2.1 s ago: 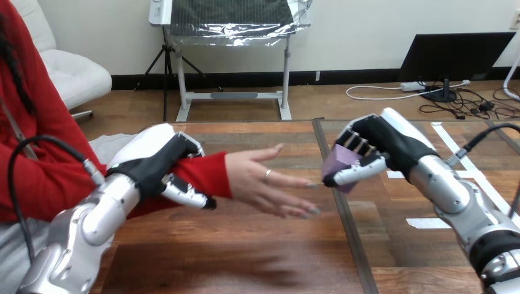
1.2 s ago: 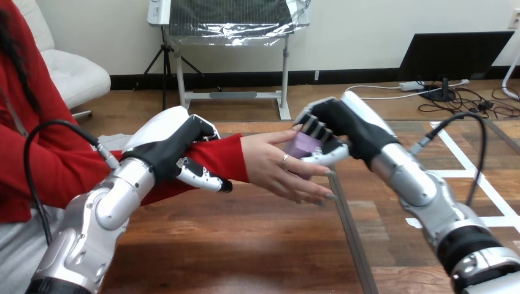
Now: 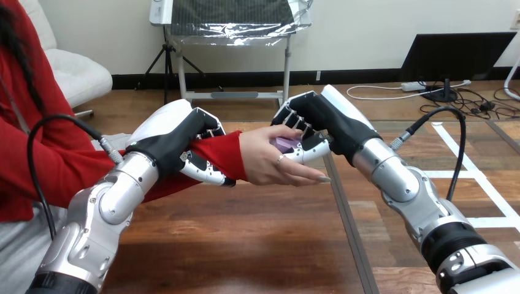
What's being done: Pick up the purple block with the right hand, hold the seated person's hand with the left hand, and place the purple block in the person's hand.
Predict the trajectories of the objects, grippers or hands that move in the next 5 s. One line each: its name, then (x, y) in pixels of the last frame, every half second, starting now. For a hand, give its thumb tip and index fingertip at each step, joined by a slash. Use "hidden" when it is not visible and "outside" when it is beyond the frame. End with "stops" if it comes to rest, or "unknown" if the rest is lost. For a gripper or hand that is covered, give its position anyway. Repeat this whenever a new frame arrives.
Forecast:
purple block: (286, 148) (283, 144) (282, 141) (281, 141) (280, 140) (278, 134) (276, 127) (274, 126) (274, 127) (274, 129) (275, 132)
left robot hand: (234, 183)/(224, 136) (233, 181)/(223, 134) (233, 180)/(222, 132) (232, 180)/(223, 132) (234, 180)/(225, 131) (242, 171)/(226, 127) (248, 160)/(226, 122) (250, 154)/(227, 121) (252, 151)/(229, 120) (252, 139)/(233, 109) (252, 124)/(237, 95)
right robot hand: (280, 158)/(272, 124) (277, 155)/(268, 121) (276, 152)/(267, 118) (274, 152)/(266, 117) (273, 151)/(264, 116) (270, 146)/(267, 112) (265, 139)/(270, 108) (263, 138)/(270, 107) (262, 141)/(270, 108) stops
person's hand: (301, 132)/(330, 179) (298, 129)/(326, 175) (297, 126)/(324, 172) (296, 124)/(321, 171) (294, 122)/(316, 168) (291, 114)/(306, 147) (288, 105)/(298, 130) (285, 104)/(296, 128) (283, 105)/(298, 131) (282, 108)/(298, 139) (281, 111)/(297, 148)

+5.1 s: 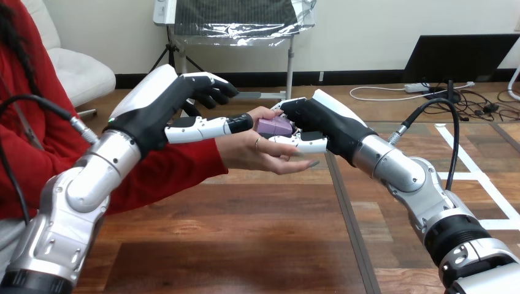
purple block: (275, 132) (275, 134) (276, 136) (276, 137) (276, 138) (275, 140) (268, 147) (261, 154) (223, 181) (185, 195) (174, 197)
left robot hand: (252, 121)/(238, 93) (237, 116)/(233, 91) (223, 112)/(229, 90) (208, 110)/(222, 91) (193, 122)/(208, 97) (179, 132)/(195, 103) (174, 135)/(189, 105) (168, 137)/(182, 108) (169, 137)/(182, 108) (161, 133)/(181, 93) (151, 146)/(171, 88)
right robot hand: (265, 142)/(269, 111) (265, 141)/(271, 113) (264, 140)/(272, 115) (265, 138)/(275, 117) (270, 134)/(279, 120) (278, 129)/(284, 122) (293, 124)/(290, 125) (308, 119)/(297, 128) (311, 117)/(296, 121) (326, 111)/(302, 106) (348, 115)/(313, 102)
person's hand: (280, 112)/(297, 150) (275, 111)/(297, 152) (269, 111)/(296, 154) (266, 110)/(296, 156) (270, 110)/(296, 154) (272, 112)/(294, 154) (265, 121)/(287, 162) (258, 129)/(280, 171) (223, 159)/(248, 191) (183, 173)/(211, 197) (171, 174)/(199, 195)

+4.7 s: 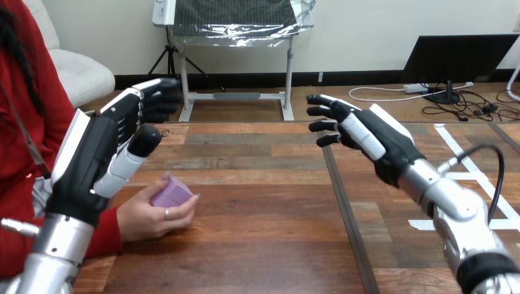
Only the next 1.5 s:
left robot hand: (155, 130)/(180, 83) (148, 157)/(165, 91) (134, 188)/(154, 120) (120, 219)/(144, 154)
right robot hand: (333, 107)/(306, 98) (358, 120)/(317, 104) (379, 145)/(330, 120) (400, 174)/(343, 139)

